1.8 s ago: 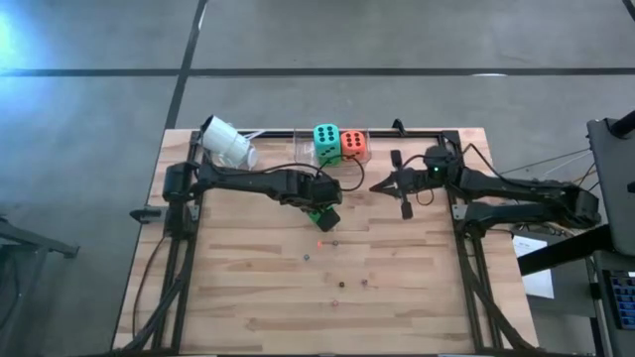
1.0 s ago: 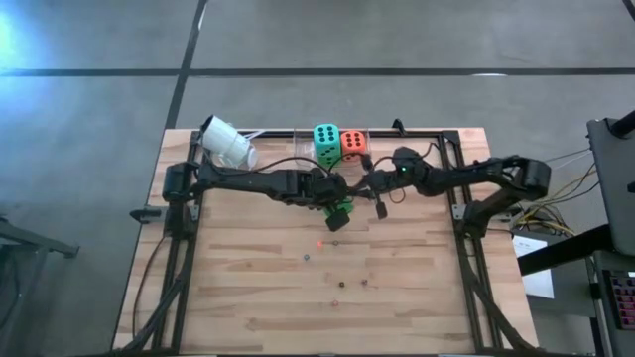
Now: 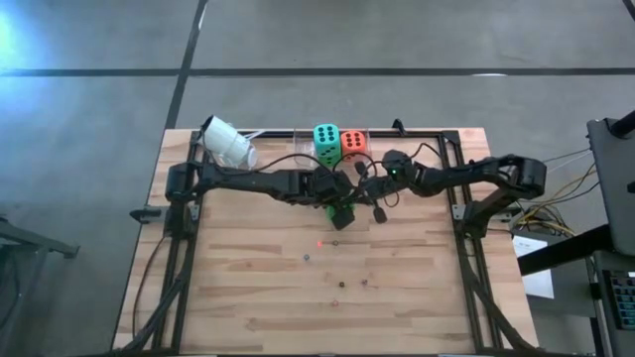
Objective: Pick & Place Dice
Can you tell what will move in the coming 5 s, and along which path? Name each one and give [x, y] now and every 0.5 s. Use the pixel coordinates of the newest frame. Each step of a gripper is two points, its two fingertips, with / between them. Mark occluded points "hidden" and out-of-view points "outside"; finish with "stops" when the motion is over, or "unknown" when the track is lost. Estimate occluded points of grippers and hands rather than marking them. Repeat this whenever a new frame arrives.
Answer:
robot's left gripper: [341, 186]/[352, 208] [337, 185]/[347, 208] [319, 182]/[330, 205] [304, 179]/[314, 203] [296, 178]/[306, 202] [295, 179]/[304, 203] [297, 184]/[302, 209] [288, 185]/[291, 212] [288, 185]/[291, 212] [285, 185]/[289, 212] [271, 188]/[272, 216]
robot's right gripper: [342, 202]/[342, 202] [349, 202]/[349, 202] [368, 198]/[368, 198] [368, 195]/[368, 195] [368, 197]/[366, 189] stops

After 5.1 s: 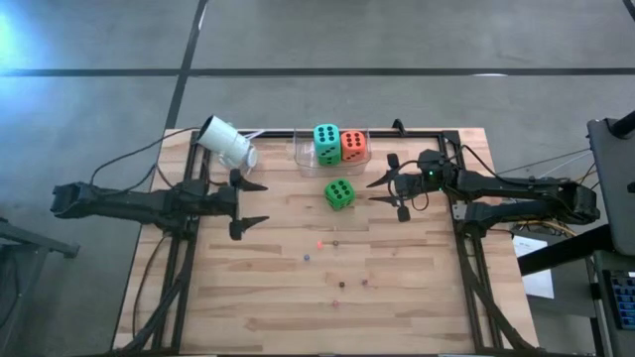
robot's left gripper: [268, 190]/[269, 217] [258, 191]/[260, 217] [252, 190]/[254, 216] stops
robot's right gripper: [368, 198]/[366, 188] [368, 198]/[366, 188] [368, 198]/[366, 188] [368, 199]/[366, 188] [368, 198]/[366, 188] [367, 196]/[366, 189] [352, 186]/[353, 180] [341, 186]/[343, 179] [329, 182]/[337, 167] [327, 180]/[340, 161] [331, 189]/[342, 170]

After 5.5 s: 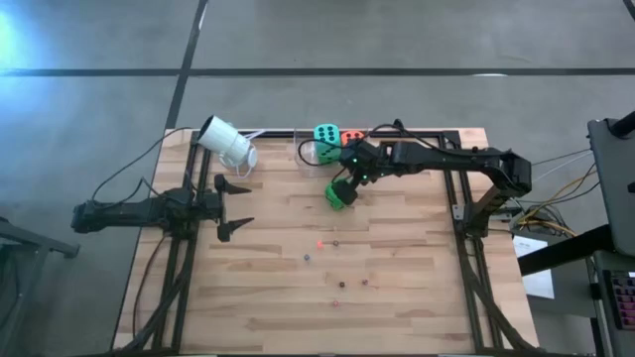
robot's right gripper: [335, 189]/[348, 172] [338, 196]/[353, 180] [333, 196]/[348, 180] [334, 196]/[349, 180] [333, 197]/[348, 181] [332, 197]/[348, 181] [333, 194]/[350, 180] [333, 195]/[350, 181] [332, 199]/[348, 184] stops

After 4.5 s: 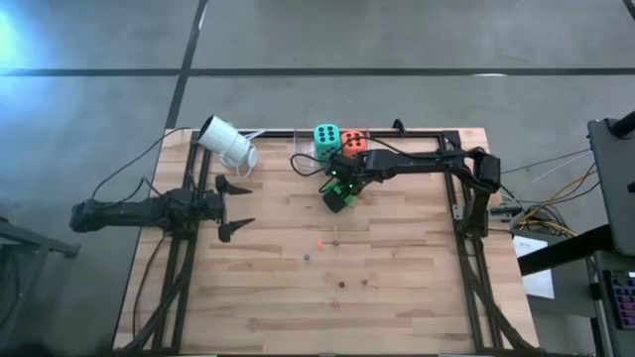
large green die: [341, 192] [337, 191] [334, 192] [332, 192] [333, 192] [340, 188] [354, 171] [363, 148] [360, 142] [358, 135] [356, 132]
robot's right gripper: [332, 201]/[348, 187] [329, 200]/[345, 186] [326, 203]/[341, 188] [326, 200]/[338, 188] [327, 200]/[338, 188] [339, 202]/[349, 188] [355, 178]/[364, 162] [365, 155]/[367, 137] [363, 148]/[362, 130] [362, 143]/[358, 124] [361, 143]/[357, 122]

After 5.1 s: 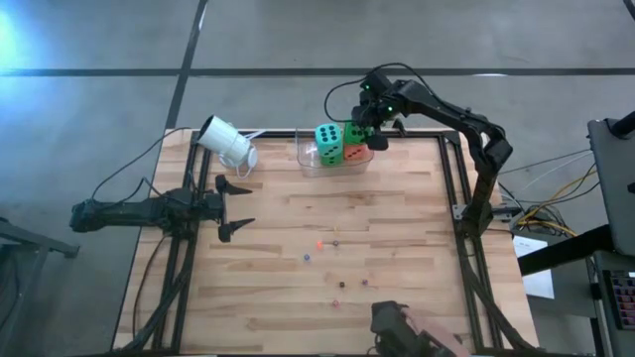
robot's right gripper: [360, 142]/[357, 121] [360, 143]/[357, 121] [359, 139]/[356, 117] [362, 140]/[359, 115] [368, 170]/[361, 142] [375, 187]/[372, 169] [374, 214]/[371, 202] [383, 251]/[380, 239] [374, 268]/[372, 257] [373, 283]/[368, 272] [368, 287]/[363, 276]

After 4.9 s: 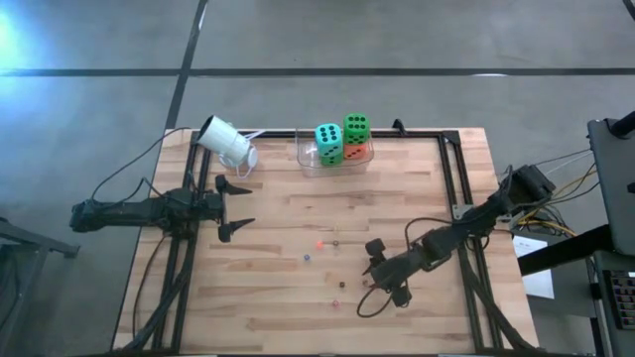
robot's right gripper: [368, 287]/[363, 276] [368, 285]/[364, 274] [365, 284]/[364, 273] [371, 280]/[369, 270] [371, 275]/[370, 265] [366, 284]/[365, 275] stops

